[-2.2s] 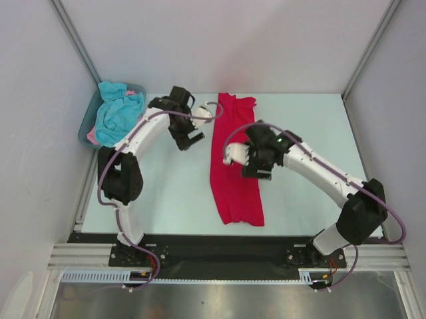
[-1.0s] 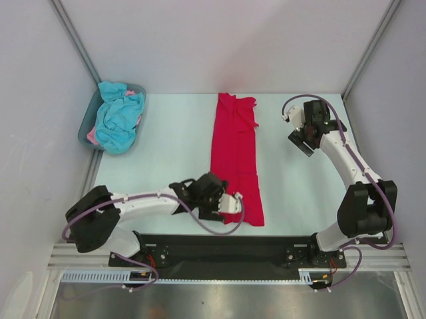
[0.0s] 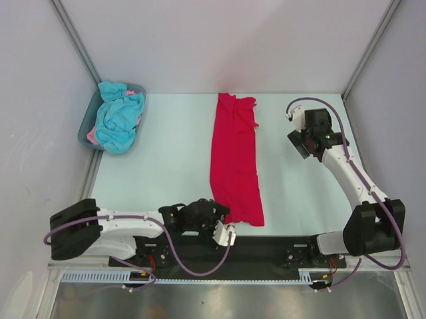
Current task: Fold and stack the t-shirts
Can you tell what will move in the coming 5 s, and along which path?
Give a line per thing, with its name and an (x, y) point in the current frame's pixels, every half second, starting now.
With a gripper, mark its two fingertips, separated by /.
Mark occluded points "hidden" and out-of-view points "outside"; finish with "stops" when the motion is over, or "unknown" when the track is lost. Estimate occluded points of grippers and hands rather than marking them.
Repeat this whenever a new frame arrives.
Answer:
robot's left gripper: (226, 209)/(220, 232) (236, 208)/(230, 228) (230, 210)/(224, 229) (231, 212)/(226, 226) (226, 219)/(224, 223) (220, 221)/(220, 221) (203, 222)/(203, 222) (198, 223)/(198, 223) (201, 207)/(190, 228) (202, 189)/(196, 211) (205, 191)/(198, 213)
robot's right gripper: (307, 149)/(324, 137) (301, 146)/(318, 134) (301, 146)/(318, 134) (301, 146)/(318, 134) (302, 145)/(319, 133) (302, 144)/(319, 133) (300, 145)/(316, 133) (295, 152)/(310, 139) (281, 167)/(293, 153) (261, 195)/(261, 195) (253, 211)/(253, 211)

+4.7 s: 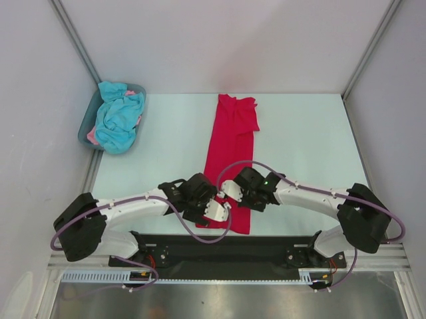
robot's left gripper: (205, 191)/(198, 213) (201, 191)/(194, 214) (188, 176)/(188, 199) (184, 174)/(187, 197) (189, 183)/(189, 205) (189, 198)/(184, 220) (189, 199)/(184, 221) (179, 190)/(178, 212) (159, 163)/(172, 181) (142, 154)/(161, 167) (121, 164)/(145, 169)
robot's right gripper: (255, 205)/(255, 205) (251, 211)/(251, 210) (234, 198)/(241, 182) (224, 213)/(234, 191) (223, 231)/(233, 209) (225, 237)/(235, 215) (225, 236)/(235, 215) (240, 240)/(242, 217) (232, 258)/(221, 238) (228, 256)/(218, 236) (233, 238)/(226, 217)

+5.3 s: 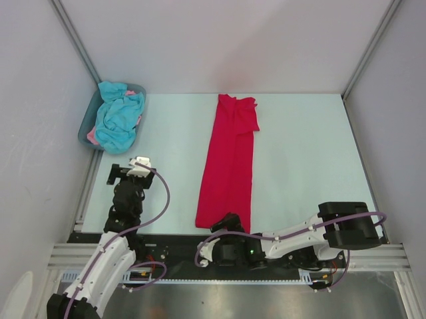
red t-shirt: (230, 165) (230, 165) (230, 165) (230, 165) (230, 165) (230, 165) (229, 163) (228, 160) (228, 158) (228, 156) (229, 153)
robot's right gripper: (234, 234)/(228, 214) (229, 232)/(222, 213) (228, 229)/(221, 209) (229, 232)/(223, 209) (228, 233)/(222, 210) (225, 230)/(220, 209) (223, 220)/(222, 217) (218, 214)/(218, 214) (216, 208)/(216, 208) (216, 218)/(216, 218) (218, 206)/(218, 206)

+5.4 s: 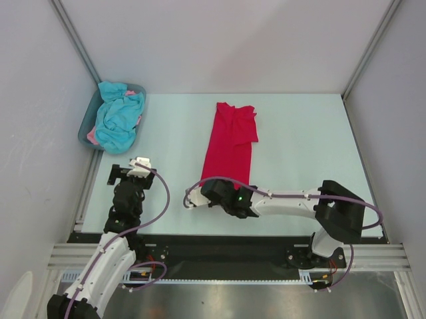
red t-shirt: (230, 152) (230, 151) (230, 148) (230, 147) (230, 145) (230, 140) stops
robot's right gripper: (222, 182)/(222, 182) (226, 167)/(226, 167) (225, 155)/(225, 155) (227, 153)/(227, 153) (228, 151)/(228, 148) (230, 136)/(235, 121) (231, 135)/(237, 117) (233, 147)/(237, 128) (232, 141)/(236, 132) (240, 148)/(240, 148) (240, 161)/(240, 161)

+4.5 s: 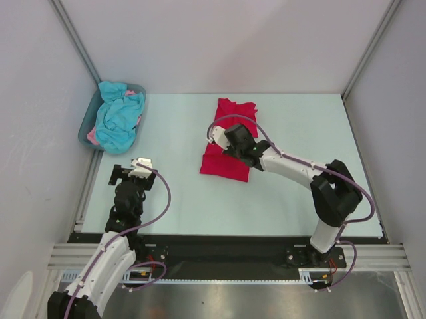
robot's right gripper: (241, 149)/(241, 149) (240, 161)/(240, 161) (239, 157)/(239, 157) (245, 147)/(245, 147) (248, 136)/(248, 136) (243, 144)/(243, 144) (230, 142)/(230, 142) (221, 125)/(221, 125) (221, 121)/(221, 121) (230, 152)/(230, 152) (233, 159)/(235, 155)

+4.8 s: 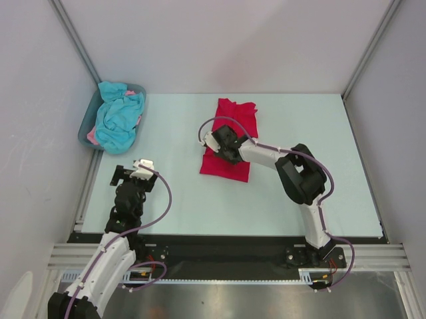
robot's left gripper: (120, 167)/(143, 171) (120, 167)/(143, 171) (120, 167)/(143, 171) (120, 167)/(143, 171) (120, 167)/(143, 171) (120, 167)/(143, 171) (120, 167)/(144, 171) (121, 167)/(144, 172) (150, 171)/(150, 171) (173, 159)/(173, 159) (171, 150)/(171, 150)
robot's right gripper: (233, 159)/(235, 155) (231, 157)/(233, 153) (228, 154)/(230, 149) (230, 151)/(231, 150) (227, 145)/(227, 145) (220, 137)/(220, 137) (215, 133)/(220, 119) (218, 121)/(227, 108) (259, 133)/(259, 133) (257, 140)/(257, 140) (243, 150)/(243, 150)

